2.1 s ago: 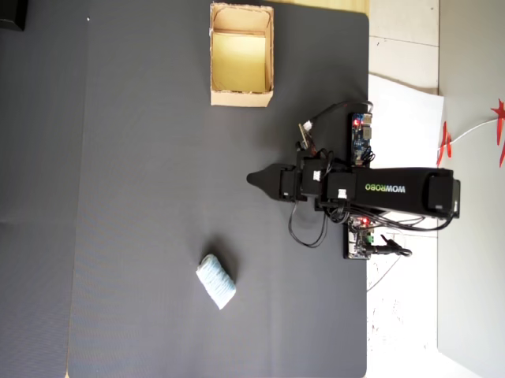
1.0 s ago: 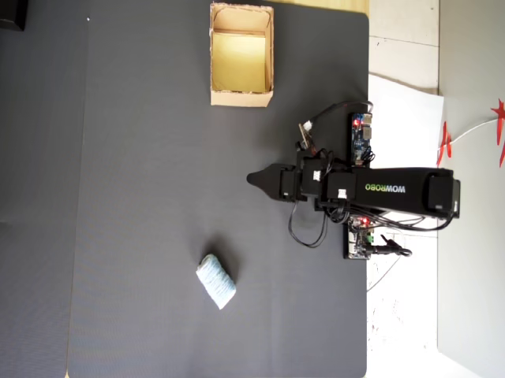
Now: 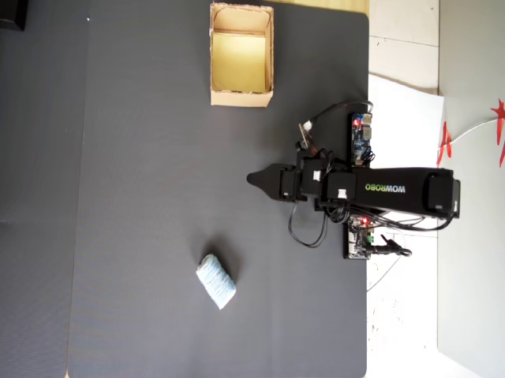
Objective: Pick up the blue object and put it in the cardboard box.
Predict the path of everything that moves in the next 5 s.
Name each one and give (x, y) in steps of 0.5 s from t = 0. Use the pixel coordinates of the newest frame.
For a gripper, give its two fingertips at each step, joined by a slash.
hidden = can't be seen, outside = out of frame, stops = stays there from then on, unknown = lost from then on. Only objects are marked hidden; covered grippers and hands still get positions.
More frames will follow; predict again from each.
light blue rolled cloth: (216, 281) (216, 281) (216, 281) (216, 281) (216, 281) (217, 281) (217, 281) (214, 286) (210, 291) stops
black robot gripper: (248, 179)/(252, 180) (247, 197)/(251, 197) (253, 235)/(257, 234) (238, 254)/(252, 247) (223, 274)/(246, 261) (215, 282)/(240, 269) (211, 284)/(233, 272) (215, 280)/(236, 270) (216, 282)/(239, 269) (205, 296)/(231, 279) (198, 306)/(224, 288)

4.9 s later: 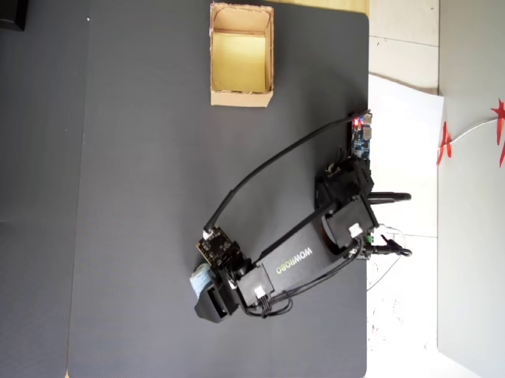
light blue rolled cloth: (209, 291) (212, 290) (216, 261) (226, 185) (234, 75) (235, 44) (234, 37) stops
black robot gripper: (196, 308)/(225, 287) (205, 299)/(219, 289) (207, 272)/(220, 265) (217, 187)/(229, 187) (227, 62)/(239, 76) (236, 34)/(250, 58) (240, 55)/(254, 80) (238, 110)/(247, 123) (235, 165)/(240, 166) (243, 184)/(248, 184) (247, 191)/(251, 191)

